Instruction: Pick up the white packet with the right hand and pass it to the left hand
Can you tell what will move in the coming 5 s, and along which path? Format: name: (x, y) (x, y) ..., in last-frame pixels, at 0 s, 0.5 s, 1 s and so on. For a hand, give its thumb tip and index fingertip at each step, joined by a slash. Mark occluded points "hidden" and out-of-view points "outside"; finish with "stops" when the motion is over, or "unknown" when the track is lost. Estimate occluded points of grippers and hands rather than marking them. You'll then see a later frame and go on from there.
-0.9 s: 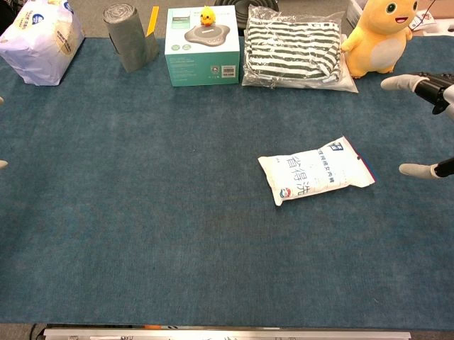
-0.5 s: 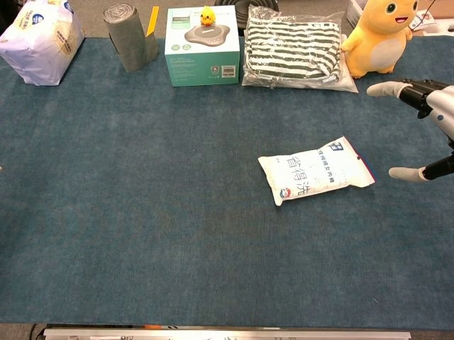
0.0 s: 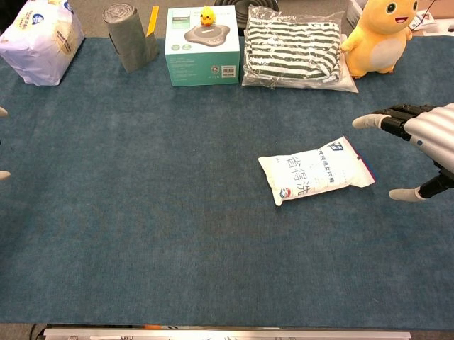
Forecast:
white packet: (316, 171) (316, 171) (316, 171) (317, 171) (318, 170) (316, 170) (307, 148) (286, 122) (269, 100) (258, 99) (259, 98)
left robot hand: (9, 174)/(6, 114) (12, 177)/(11, 117) (11, 178)/(9, 119) (13, 179)/(11, 120) (11, 183)/(9, 125) (14, 181)/(13, 123) (30, 171)/(32, 110) (94, 158)/(104, 97) (153, 152)/(163, 98) (190, 128)/(191, 88) (217, 104)/(206, 83)
right robot hand: (390, 194)/(353, 124) (378, 196)/(343, 135) (359, 195)/(327, 140) (341, 196)/(310, 144) (329, 195)/(299, 144) (324, 190)/(298, 139) (315, 169)/(293, 121) (296, 143)/(273, 93) (281, 124)/(256, 67) (275, 123)/(249, 63) (273, 120)/(246, 60)

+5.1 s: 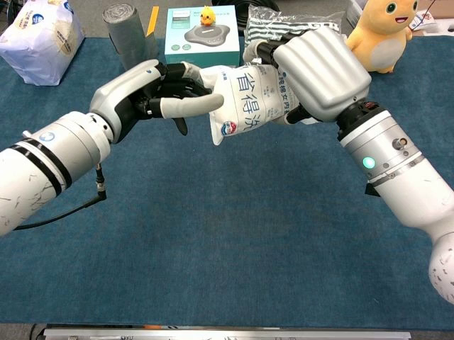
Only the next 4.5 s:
white packet: (260, 98) (257, 101) (254, 100) (254, 103) (253, 106) (248, 113) (246, 111) (234, 103) (207, 99) (155, 68)
left robot hand: (222, 100)/(209, 82) (226, 121)/(211, 96) (220, 118)/(203, 97) (231, 130)/(212, 99) (237, 150)/(222, 101) (233, 148)/(218, 99) (231, 133)/(207, 88) (216, 120)/(192, 79) (190, 114)/(165, 73) (137, 90)/(108, 40)
right robot hand: (272, 120)/(245, 59) (275, 119)/(243, 57) (275, 121)/(245, 60) (275, 124)/(244, 64) (273, 129)/(242, 69) (268, 137)/(237, 79) (262, 140)/(236, 78) (270, 140)/(231, 58) (288, 128)/(253, 34) (358, 138)/(334, 35)

